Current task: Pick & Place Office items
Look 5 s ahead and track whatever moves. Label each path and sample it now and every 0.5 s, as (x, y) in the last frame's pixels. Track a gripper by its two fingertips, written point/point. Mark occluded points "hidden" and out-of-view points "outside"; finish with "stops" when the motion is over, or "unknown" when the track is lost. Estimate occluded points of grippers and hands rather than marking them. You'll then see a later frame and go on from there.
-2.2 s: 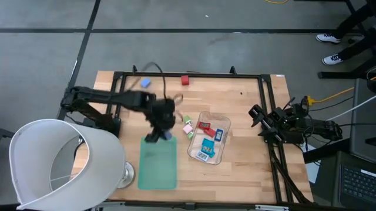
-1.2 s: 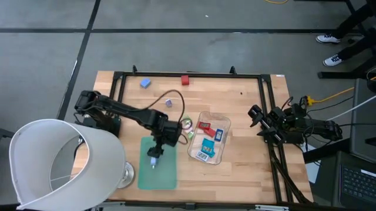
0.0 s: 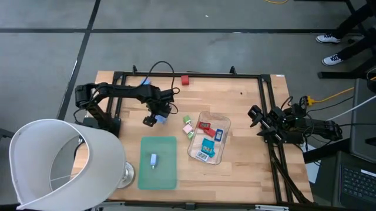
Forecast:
wide blue charger: (160, 118) (162, 118) hidden hidden (169, 138) (166, 157) (169, 162) stops
robot's left gripper: (161, 112)/(156, 122) (165, 112)/(159, 121) (164, 117)/(161, 123) (178, 119)/(178, 124) (170, 142)/(167, 147) (167, 153)/(164, 159) (168, 150)/(165, 160) (185, 111)/(185, 122) (175, 87)/(172, 98) (164, 95)/(174, 98) (165, 103)/(175, 103)

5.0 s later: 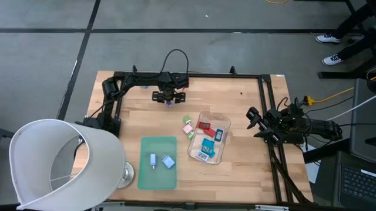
small purple charger: (169, 103) (170, 103) (171, 103) hidden hidden hidden hidden hidden hidden (167, 145) (167, 145)
robot's left gripper: (165, 103)/(175, 103) (165, 103)/(175, 101) (169, 102)/(176, 100) (167, 107)/(175, 106) (169, 107)/(173, 107) (176, 98)/(179, 100) (167, 133)/(167, 137) (164, 147)/(163, 152) (165, 144)/(163, 153) (174, 126)/(172, 135) (181, 110)/(176, 118)
robot's right gripper: (254, 135)/(247, 128) (253, 136)/(247, 129) (253, 136)/(246, 129) (252, 135)/(246, 128) (251, 133)/(245, 125) (250, 133)/(244, 126) (249, 131)/(243, 124) (249, 131)/(243, 124) (249, 131)/(243, 124) (249, 131)/(243, 124) (247, 128)/(242, 121)

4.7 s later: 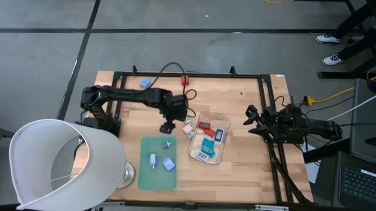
small green charger: (187, 120) (187, 120) hidden hidden hidden hidden hidden hidden hidden (159, 145) (159, 145)
robot's left gripper: (178, 119)/(175, 128) (187, 107)/(182, 115) (190, 115)/(185, 121) (190, 120)/(185, 125) (187, 119)/(186, 123) (187, 104)/(187, 109) (160, 135)/(158, 140) (161, 147)/(159, 154) (165, 136)/(165, 146) (159, 97)/(167, 102) (140, 83)/(149, 89)
robot's right gripper: (248, 131)/(243, 124) (246, 123)/(242, 116) (246, 121)/(242, 115) (246, 121)/(241, 115) (246, 121)/(241, 115) (246, 121)/(241, 115) (244, 122)/(240, 116) (243, 123)/(239, 117) (243, 123)/(239, 117) (242, 122)/(239, 116) (242, 118)/(239, 112)

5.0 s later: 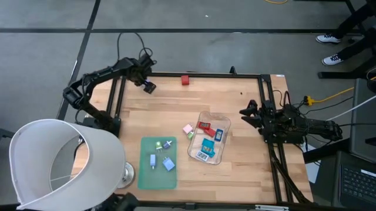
wide blue charger: (145, 83) (145, 83) (145, 83) hidden hidden hidden (152, 83) (154, 85) (160, 97) (169, 118) (169, 145)
robot's left gripper: (140, 83)/(149, 89) (140, 78)/(149, 84) (141, 81)/(149, 88) (141, 80)/(149, 87) (144, 86)/(152, 92) (144, 84)/(154, 88) (148, 82)/(156, 84) (151, 85)/(155, 86) (166, 87)/(169, 88) (179, 110)/(180, 113) (169, 145)/(168, 150)

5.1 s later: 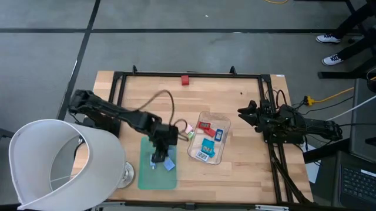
wide blue charger: (168, 151) (168, 165) (163, 166) (162, 172) (160, 179) stops
robot's left gripper: (168, 151)/(168, 155) (169, 159)/(168, 163) (161, 161)/(160, 166) (160, 158)/(160, 166) (175, 118)/(179, 124) (179, 117)/(186, 124) (185, 122)/(191, 130) (181, 122)/(187, 130) (177, 116)/(181, 125) (178, 112)/(185, 119) (187, 117)/(182, 126)

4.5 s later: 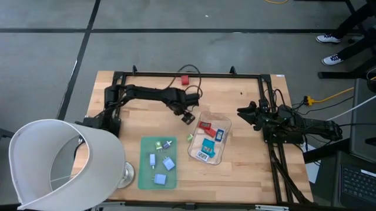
pink charger: hidden hidden hidden hidden hidden (180, 107) (172, 130) (164, 152) stops
robot's left gripper: (178, 112)/(185, 119) (187, 117)/(182, 126) (192, 114)/(185, 122) (188, 116)/(182, 124) (184, 119)/(183, 125) (180, 107)/(181, 112) (158, 137)/(157, 143) (163, 151)/(162, 157) (163, 150)/(162, 161) (174, 129)/(176, 138) (170, 84)/(179, 88)

